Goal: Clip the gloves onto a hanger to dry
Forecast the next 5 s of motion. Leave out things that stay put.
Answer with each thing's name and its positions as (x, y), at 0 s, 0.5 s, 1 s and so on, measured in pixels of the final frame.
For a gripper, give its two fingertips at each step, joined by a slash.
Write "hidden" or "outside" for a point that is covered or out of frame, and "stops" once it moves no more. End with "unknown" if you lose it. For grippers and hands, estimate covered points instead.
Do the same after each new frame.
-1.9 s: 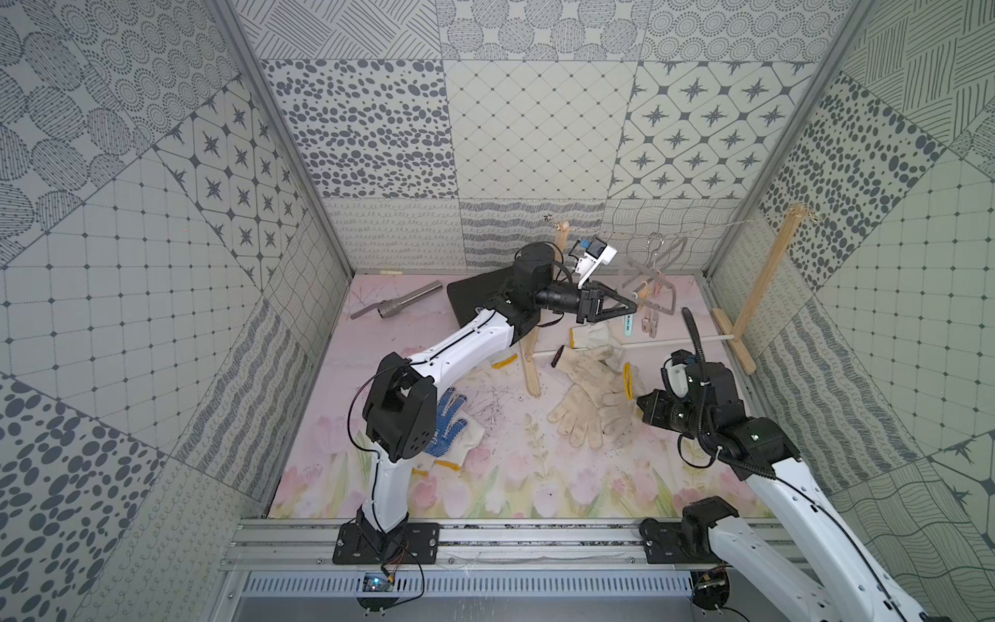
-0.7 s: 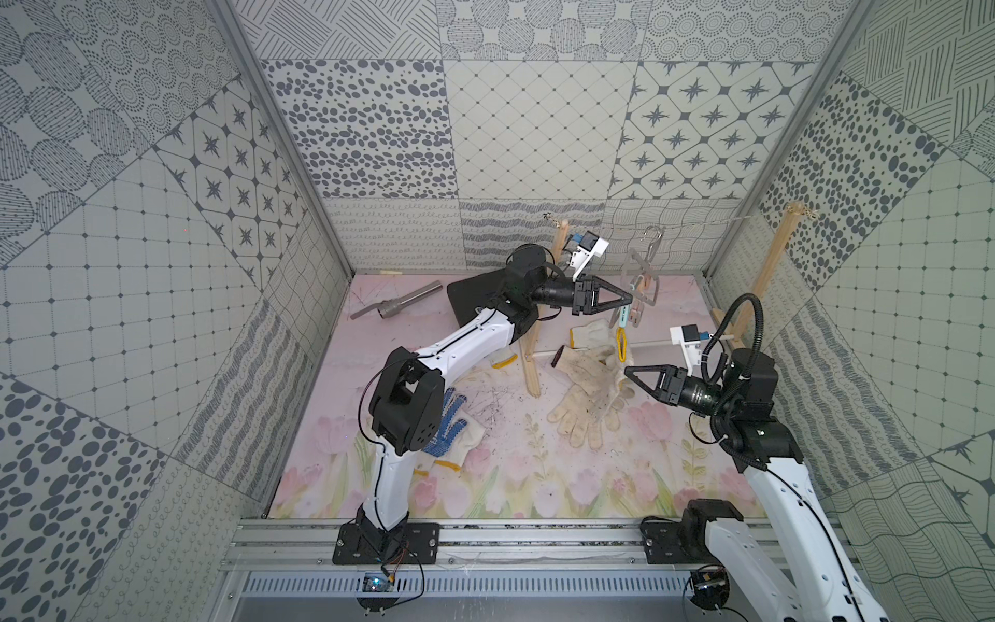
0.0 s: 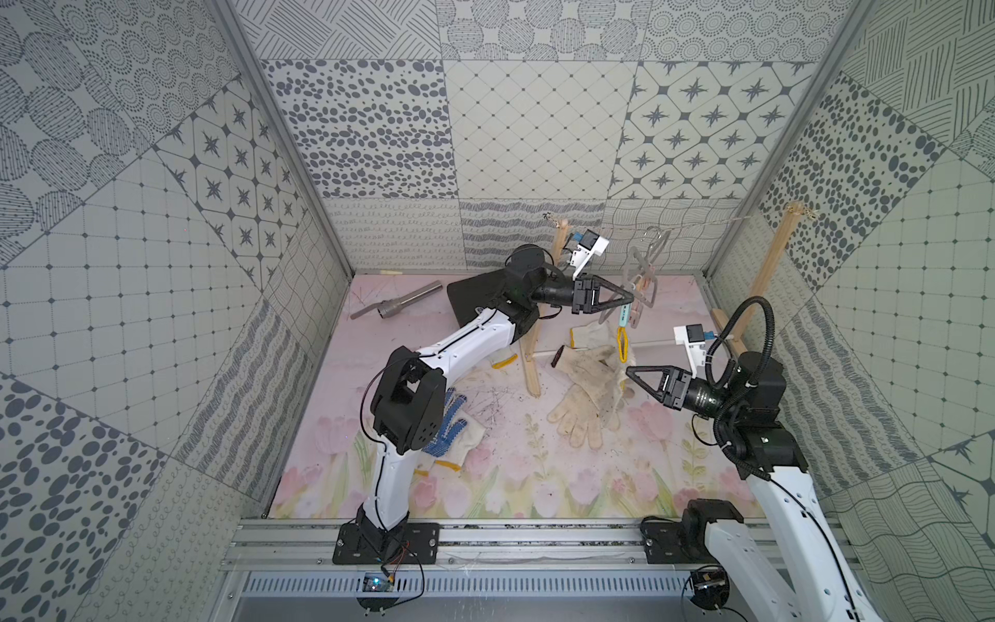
white and yellow work glove: (616, 381) (613, 375) (617, 376) (619, 370) (617, 366) (615, 362) (616, 360) (616, 367) (614, 383) stops
right gripper: (627, 369)/(627, 373) (628, 355)/(628, 359) (631, 359)/(631, 364) (637, 353)/(636, 357) (633, 349)/(632, 354) (631, 342)/(630, 347) (632, 337)/(631, 342) (629, 346)/(628, 350) (625, 362)/(623, 367) stops

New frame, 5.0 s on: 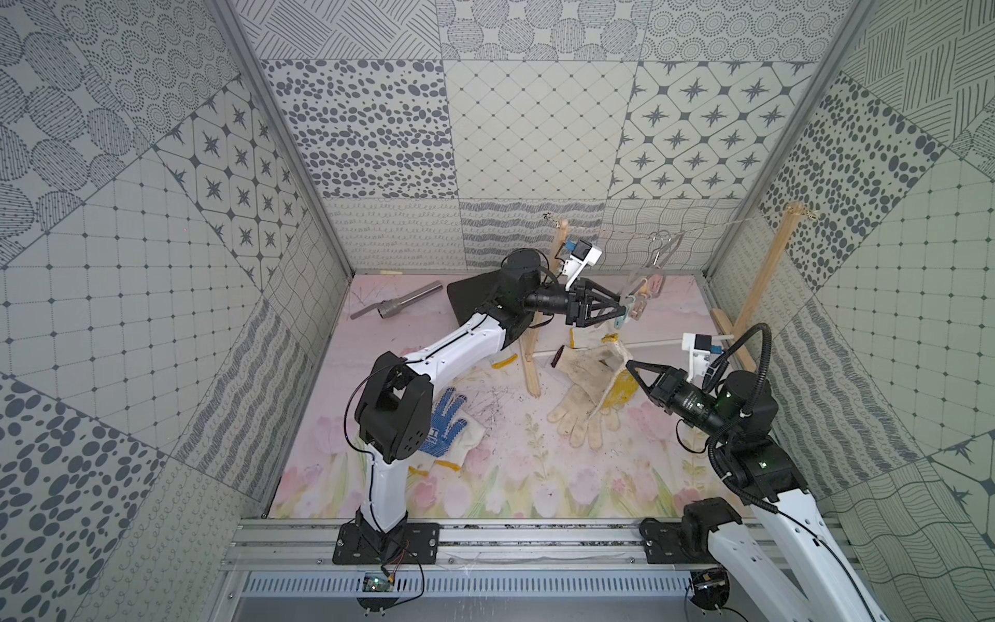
white and yellow work glove: (614, 383) (619, 383) (627, 387) (639, 400) (644, 403) (646, 403) (642, 397) (637, 391) stops
left gripper: (622, 299)/(625, 311) (623, 303)/(627, 317) (634, 313)/(641, 331) (639, 323)/(647, 347) (630, 333)/(638, 359) (618, 341)/(627, 369) (609, 336)/(618, 362) (606, 322)/(616, 345) (608, 302)/(620, 320) (611, 288)/(623, 302) (606, 281)/(620, 292)
right gripper: (628, 361)/(627, 365) (634, 365)/(633, 370) (639, 372)/(637, 376) (651, 384)/(650, 389) (657, 386)/(656, 391) (661, 386)/(659, 391) (657, 381)/(655, 386) (649, 375)/(647, 380) stops

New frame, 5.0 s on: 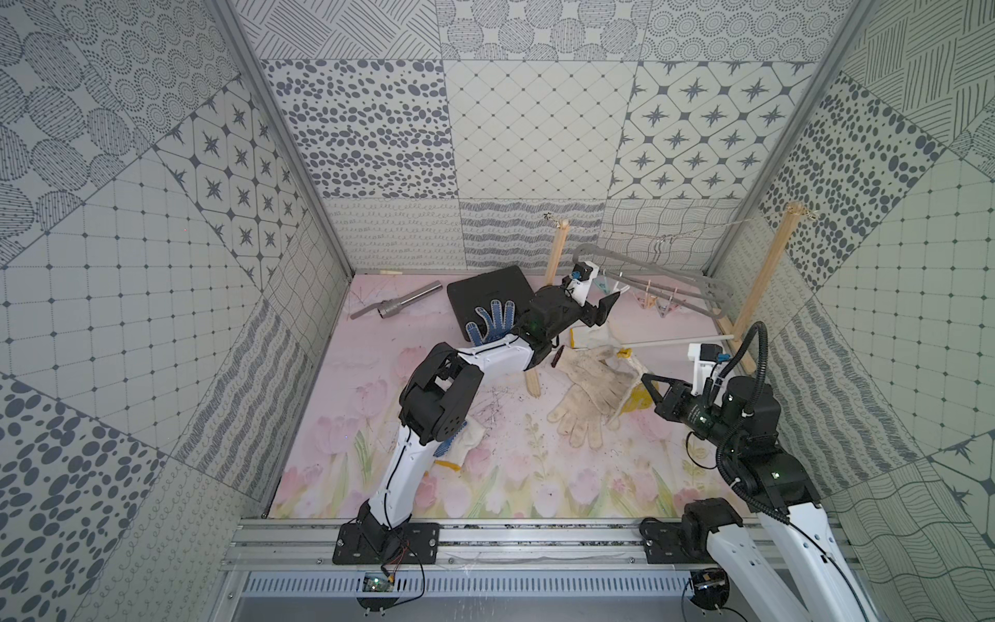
left gripper: (606, 281)/(620, 292) (603, 279)/(617, 285) (599, 278)/(613, 278) stops

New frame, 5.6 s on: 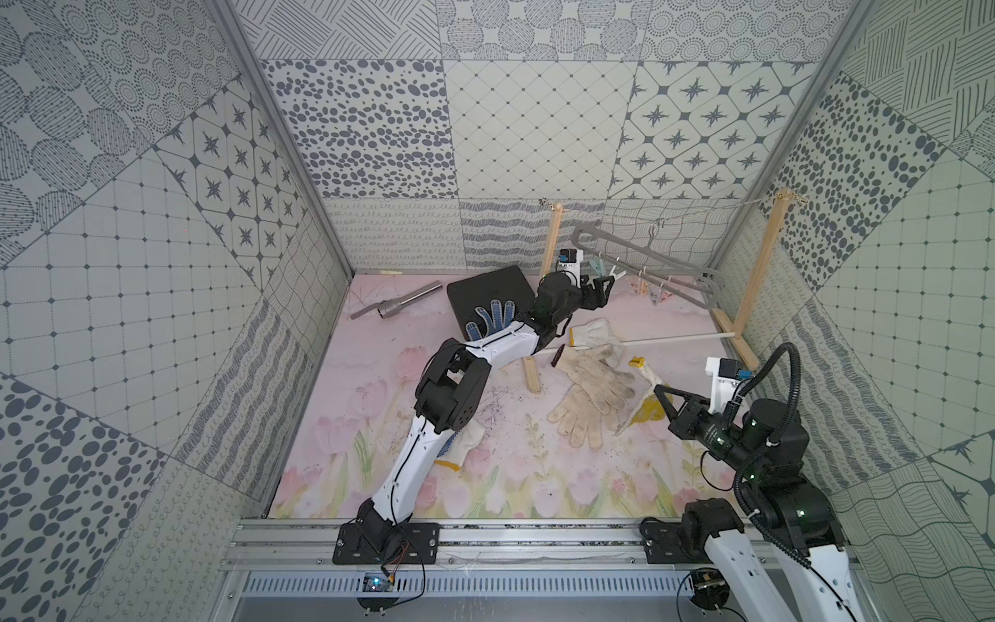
white and yellow work glove: (642, 398) (642, 398) (642, 398) (645, 400) (644, 398) (643, 396) (634, 399) (613, 372) (607, 348) (609, 384) (611, 404)
grey hanger with clips: (642, 266) (645, 274) (647, 280) (645, 281) (647, 280) (643, 281) (638, 284) stops
left gripper: (597, 280)/(614, 277) (596, 295)/(615, 291) (597, 311)/(617, 306) (602, 308)/(620, 300) (595, 299)/(611, 289) (590, 314)/(608, 307) (588, 323)/(609, 317) (578, 336)/(599, 331) (558, 345)/(581, 341) (557, 346)/(580, 342) (561, 346)/(584, 351)
right gripper: (655, 384)/(653, 389) (655, 385)/(653, 390) (655, 386)/(653, 390) (658, 386)/(656, 390) (656, 384)/(655, 389) (654, 377)/(653, 382) (636, 374)/(636, 379) (626, 345)/(623, 350) (627, 324)/(623, 330) (625, 339)/(617, 345) (627, 340)/(619, 346)

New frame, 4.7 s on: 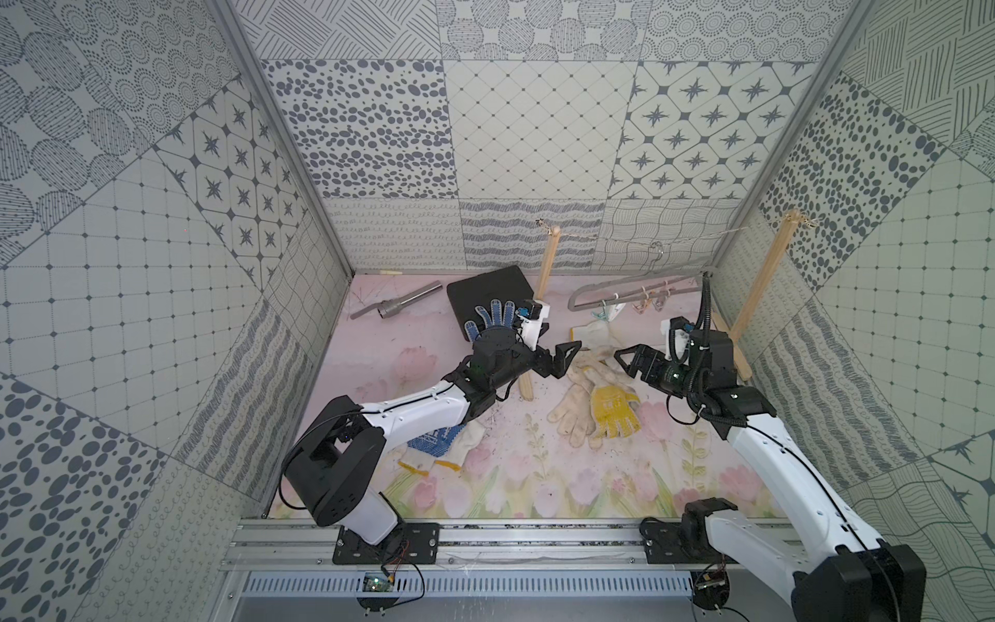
grey hanger with clips: (648, 285) (648, 285) (647, 283) (649, 283) (666, 284) (698, 285) (715, 279) (730, 267) (731, 261) (725, 265) (722, 267)
left gripper: (558, 345)/(581, 342) (563, 347)/(586, 356) (561, 347)/(580, 362) (561, 347)/(578, 364) (561, 347)/(577, 363) (562, 348)/(582, 364) (565, 351)/(589, 368) stops
right gripper: (623, 348)/(614, 355) (630, 334)/(622, 341) (631, 303)/(625, 309) (633, 293)/(627, 297) (652, 290)/(646, 294) (682, 286)/(676, 291) (703, 277)/(696, 282) (717, 260)/(711, 264) (715, 255)/(709, 261) (708, 265)/(701, 272) (703, 274)/(695, 280)

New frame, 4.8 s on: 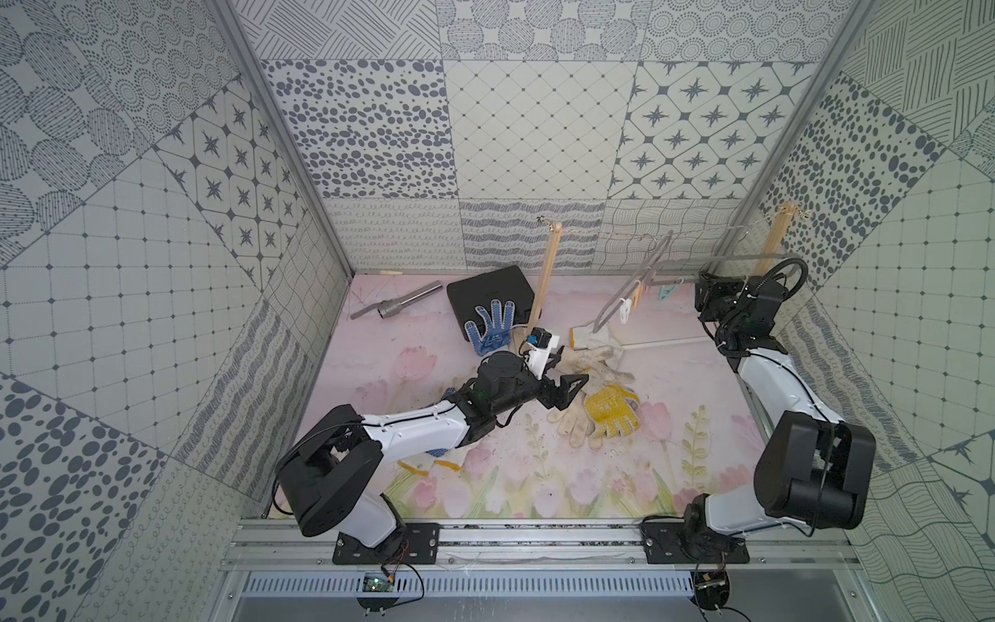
left gripper: (564, 356)/(589, 375) (563, 352)/(588, 371) (564, 346)/(593, 365) (597, 341)/(621, 365) (613, 332)/(634, 354) (611, 321)/(626, 339) (607, 318)/(626, 333) (597, 322)/(617, 337) (589, 326)/(611, 340) (581, 323)/(603, 338) (577, 314)/(599, 336)
right gripper: (704, 272)/(696, 280) (702, 276)/(692, 280) (673, 301)/(664, 304) (660, 321)/(657, 333) (654, 327)/(649, 332) (650, 332)/(644, 337) (644, 330)/(636, 335) (635, 325)/(623, 334) (635, 315)/(623, 326) (632, 310)/(619, 321) (631, 307)/(617, 317)

